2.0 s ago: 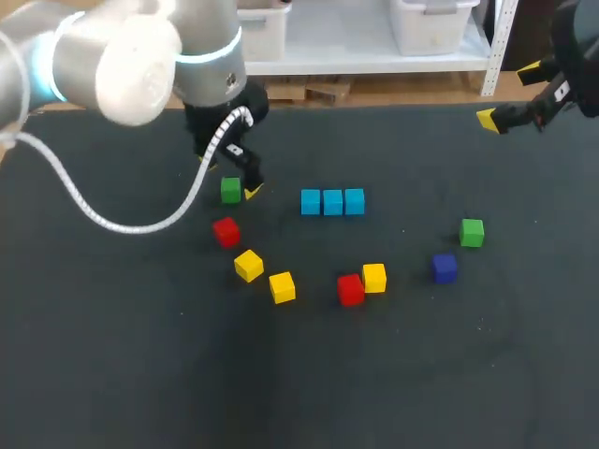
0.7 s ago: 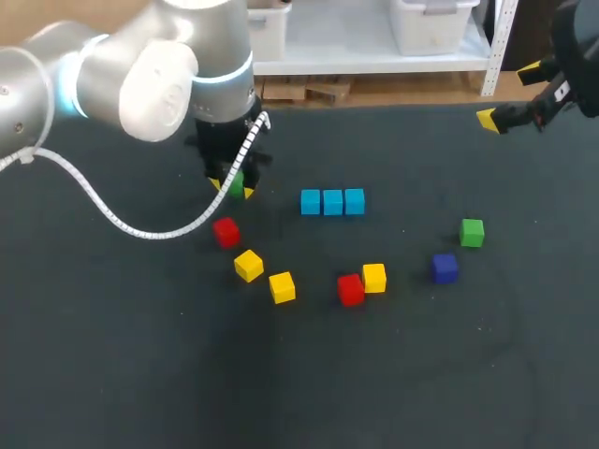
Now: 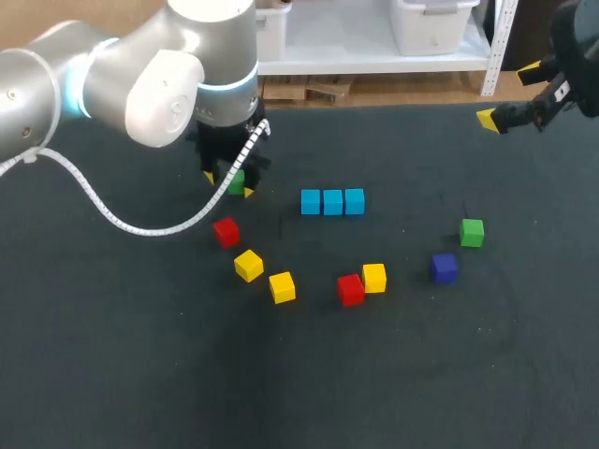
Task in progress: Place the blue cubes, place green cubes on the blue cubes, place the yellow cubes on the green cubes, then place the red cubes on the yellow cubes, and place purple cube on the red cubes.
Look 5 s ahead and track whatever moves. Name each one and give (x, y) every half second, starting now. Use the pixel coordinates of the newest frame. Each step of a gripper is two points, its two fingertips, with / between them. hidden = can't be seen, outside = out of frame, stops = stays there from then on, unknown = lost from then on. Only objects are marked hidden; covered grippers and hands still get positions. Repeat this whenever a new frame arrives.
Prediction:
green cube: (236, 182) (236, 182) (236, 182) (236, 182) (237, 182) (241, 180) (253, 160) (298, 176) (309, 182) (318, 183) (319, 184)
robot's left gripper: (216, 180)/(245, 191) (212, 158)/(245, 185) (222, 160)/(242, 192) (229, 161)/(241, 196) (230, 169)/(238, 195) (236, 173)/(239, 184) (247, 152)/(250, 164) (290, 167)/(294, 180) (307, 174)/(309, 188) (315, 175)/(315, 189) (317, 176)/(317, 190)

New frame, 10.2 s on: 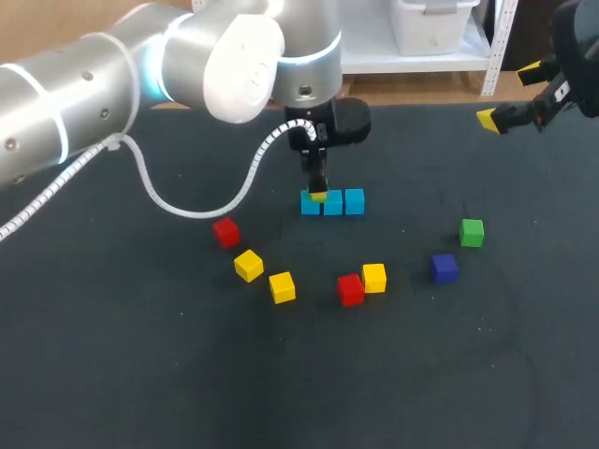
robot's left gripper: (317, 176)/(319, 195) (308, 152)/(316, 191) (280, 128)/(298, 167) (200, 101)/(238, 134) (127, 104)/(175, 129) (96, 108)/(148, 130) stops
robot's right gripper: (485, 118)/(522, 80) (485, 118)/(522, 80) (485, 118)/(522, 80) (485, 118)/(522, 80) (485, 118)/(522, 80) (485, 118)/(522, 80) (485, 119)/(522, 80) (483, 186)/(504, 133) (498, 234)/(494, 181) (478, 246)/(470, 202) (483, 255)/(471, 219)

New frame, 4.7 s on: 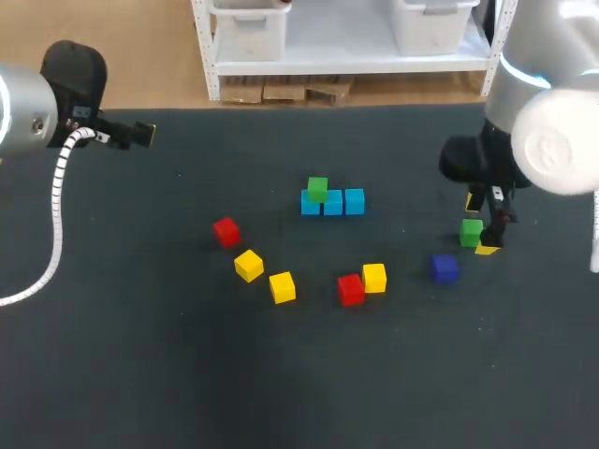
green cube: (472, 233) (469, 228) (467, 223) (447, 209) (402, 187) (367, 189) (353, 192) (347, 190) stops
robot's right gripper: (483, 251)/(474, 211) (480, 254)/(470, 223) (473, 240)/(470, 228) (448, 203)/(446, 189) (401, 192)/(398, 178) (368, 196)/(365, 183) (356, 198)/(352, 185) (350, 195)/(347, 183) stops

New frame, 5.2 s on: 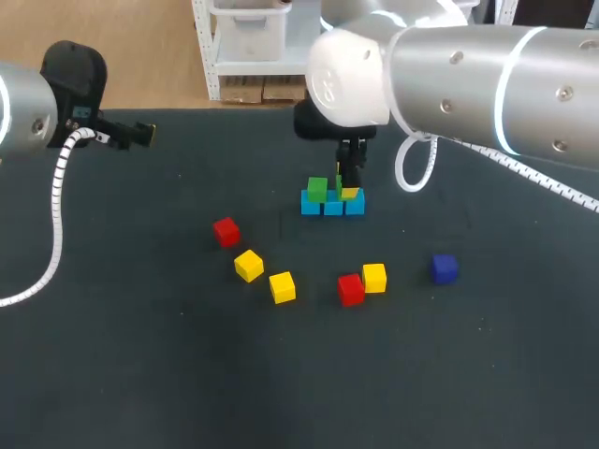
robot's left gripper: (95, 111)/(147, 133) (95, 111)/(147, 133) (95, 111)/(147, 133) (95, 111)/(147, 133) (95, 111)/(147, 133) (95, 111)/(147, 133) (95, 111)/(147, 133) (95, 111)/(147, 133) (128, 106)/(172, 146) (169, 124)/(189, 183) (231, 173)/(222, 233)
robot's right gripper: (348, 195)/(345, 180) (349, 198)/(344, 164) (374, 159)/(377, 125) (423, 129)/(435, 95) (465, 116)/(485, 82) (492, 93)/(521, 60) (500, 98)/(532, 63) stops

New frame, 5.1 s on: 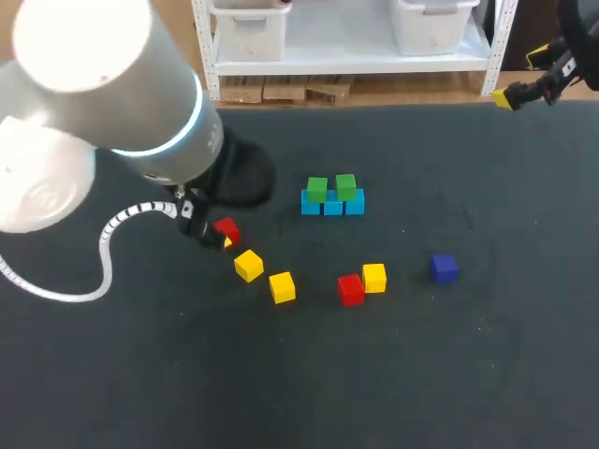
yellow cube: (249, 266) (249, 266) (249, 266) (249, 266) (249, 266) (244, 258) (271, 225) (298, 192) (322, 168) (334, 176) (335, 177)
robot's left gripper: (240, 178)/(225, 237) (264, 219)/(229, 266) (272, 240)/(234, 282) (266, 242)/(228, 282) (261, 256)/(241, 278) (250, 251)/(238, 265) (273, 184)/(270, 200) (301, 155)/(302, 170) (327, 157)/(328, 171) (338, 167)/(339, 180) (336, 165)/(337, 178)

